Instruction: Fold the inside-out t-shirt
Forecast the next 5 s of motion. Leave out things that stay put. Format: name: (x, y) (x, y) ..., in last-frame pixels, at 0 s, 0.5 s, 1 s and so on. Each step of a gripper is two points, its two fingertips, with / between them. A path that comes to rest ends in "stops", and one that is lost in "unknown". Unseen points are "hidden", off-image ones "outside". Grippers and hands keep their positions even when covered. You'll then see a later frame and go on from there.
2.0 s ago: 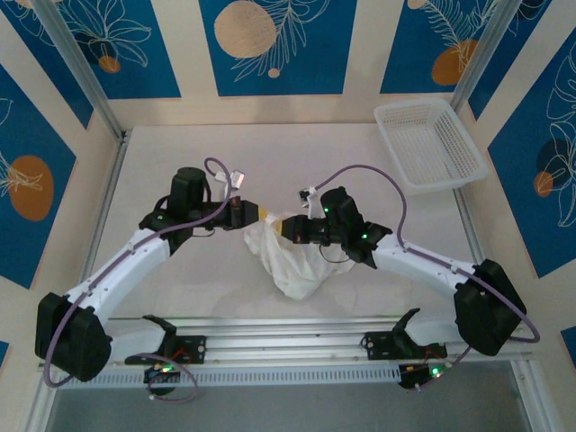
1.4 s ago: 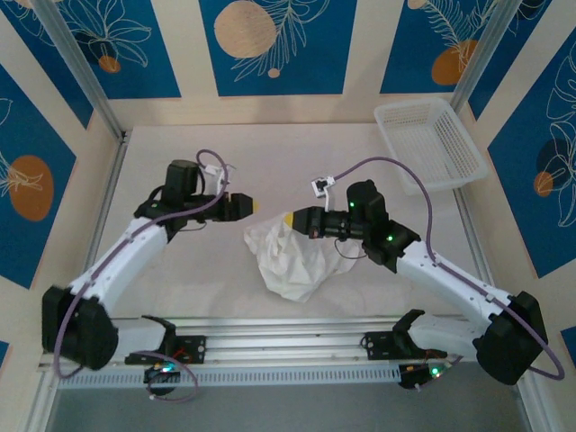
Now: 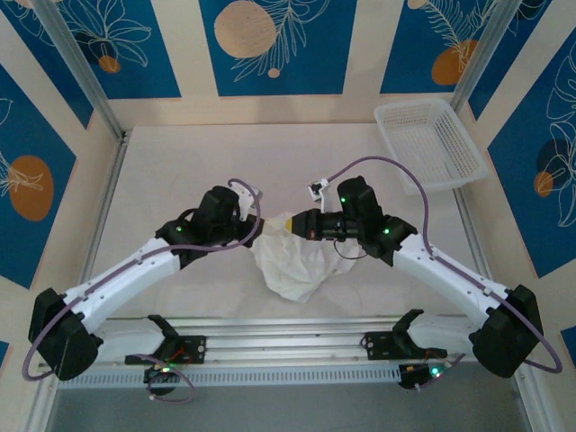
robot's left gripper: (259, 221)/(262, 222) (272, 220)/(272, 220) (269, 219)/(269, 219) (252, 211)/(252, 211) (254, 212)/(254, 212) (253, 212)/(253, 212) (252, 213)/(252, 213) (253, 213)/(253, 213) (253, 213)/(253, 213) (252, 212)/(252, 212) (239, 211)/(239, 211)
robot's right gripper: (287, 225)/(288, 225) (282, 233)/(298, 230) (287, 225)/(304, 220) (311, 238)/(330, 233) (277, 236)/(295, 237) (306, 237)/(318, 240) (336, 261)/(346, 266) (293, 240)/(306, 252) (290, 238)/(297, 246) (297, 242)/(297, 242) (330, 236)/(331, 237)

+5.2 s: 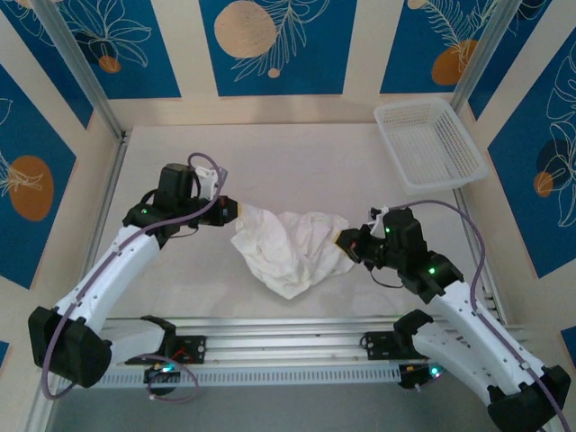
white t-shirt with black print: (292, 247) (289, 247) (270, 241) (271, 238) (278, 233) (289, 234) (293, 251) (296, 252) (304, 248) stops
robot's left gripper: (239, 209)/(239, 209) (222, 208)/(222, 208) (159, 212)/(177, 200) (240, 238)/(263, 240) (217, 214)/(217, 214) (182, 205)/(190, 200) (250, 231)/(264, 232) (249, 258)/(267, 260) (266, 253)/(285, 256) (295, 232)/(298, 232) (263, 250)/(264, 250)
robot's right gripper: (335, 238)/(335, 239) (301, 243)/(307, 244) (325, 239)/(338, 245) (325, 249)/(337, 257) (359, 230)/(360, 231) (382, 240)/(382, 240) (333, 231)/(354, 233) (305, 236)/(305, 235) (296, 205)/(296, 205) (301, 197)/(302, 198) (342, 221)/(346, 225)

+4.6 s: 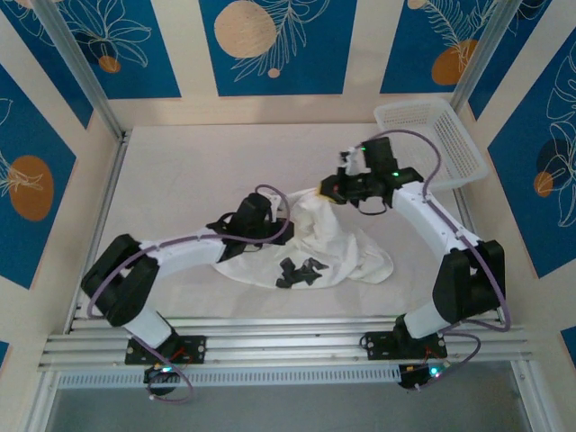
white t-shirt with black print: (306, 246) (302, 248) (299, 251) stops
robot's left gripper: (293, 228)/(293, 228) (262, 253)/(262, 253) (264, 242)/(264, 242) (242, 231)/(262, 235) (289, 238)/(304, 251) (288, 219)/(288, 219) (293, 207)/(293, 207) (279, 199)/(279, 199) (253, 209)/(264, 209) (275, 232)/(284, 238) (295, 234)/(296, 234)
robot's right gripper: (317, 192)/(318, 193) (338, 221)/(345, 228) (324, 225)/(341, 231) (314, 247)/(321, 250) (315, 241)/(315, 241) (329, 248)/(329, 248) (308, 239)/(324, 235) (293, 231)/(294, 230) (299, 225)/(299, 224) (302, 219)/(303, 219) (310, 218)/(311, 218)

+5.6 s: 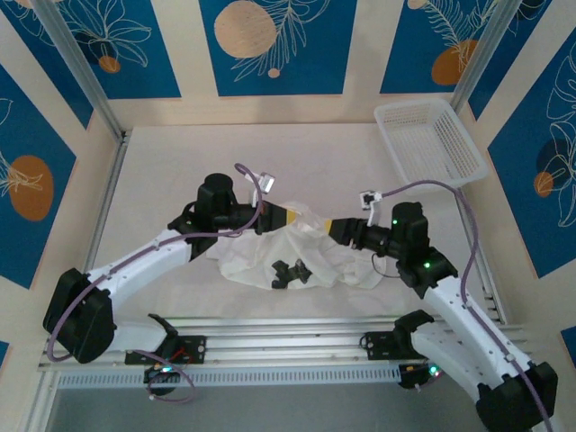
robot's left gripper: (295, 215)/(295, 216) (291, 221)/(291, 221) (282, 222)/(282, 222) (263, 228)/(271, 227) (282, 224)/(293, 235) (304, 227)/(305, 227) (307, 217)/(307, 217) (306, 218)/(306, 218) (304, 223)/(305, 223) (296, 217)/(296, 217) (295, 218)/(295, 218)
robot's right gripper: (327, 222)/(336, 222) (316, 235)/(326, 242) (323, 231)/(323, 231) (326, 226)/(327, 227) (318, 225)/(318, 225) (327, 224)/(327, 224) (339, 223)/(348, 228) (317, 240)/(326, 250) (315, 230)/(323, 243) (330, 246)/(331, 247) (318, 230)/(324, 239)

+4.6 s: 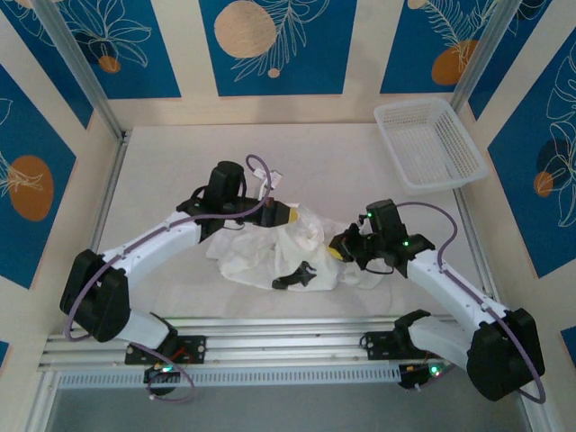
robot's left gripper: (296, 216)/(296, 216) (295, 218)/(295, 218) (295, 219)/(295, 219) (274, 222)/(275, 222) (271, 217)/(282, 226) (280, 214)/(296, 226) (272, 201)/(273, 201) (281, 210)/(281, 210) (279, 212)/(279, 212) (261, 215)/(268, 219) (259, 218)/(270, 223)
robot's right gripper: (328, 247)/(329, 248) (317, 227)/(324, 237) (316, 242)/(321, 247) (321, 225)/(321, 225) (316, 226)/(316, 226) (309, 229)/(309, 229) (314, 239)/(315, 239) (312, 235)/(329, 235) (270, 232)/(284, 225) (297, 215)/(298, 215) (324, 214)/(325, 214)

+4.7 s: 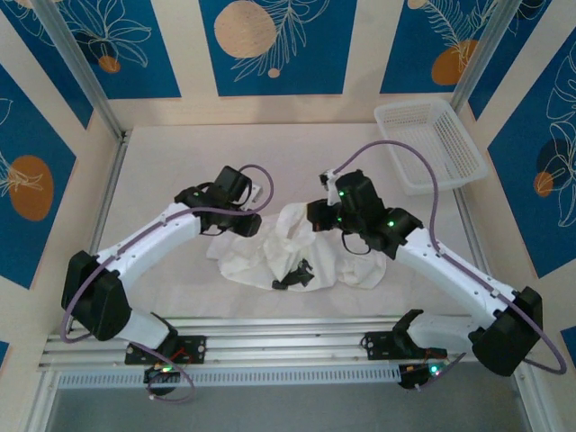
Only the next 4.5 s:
robot's left gripper: (243, 220)/(255, 225) (282, 223)/(291, 226) (296, 241)/(303, 242) (292, 214)/(293, 214) (306, 225)/(306, 226) (284, 210)/(295, 215) (252, 220)/(265, 226) stops
robot's right gripper: (309, 208)/(310, 208) (328, 219)/(328, 219) (327, 220)/(327, 220) (339, 227)/(340, 227) (349, 216)/(364, 223) (322, 233)/(342, 218) (314, 254)/(322, 240) (314, 250)/(326, 239) (318, 254)/(328, 246) (318, 256)/(327, 246)

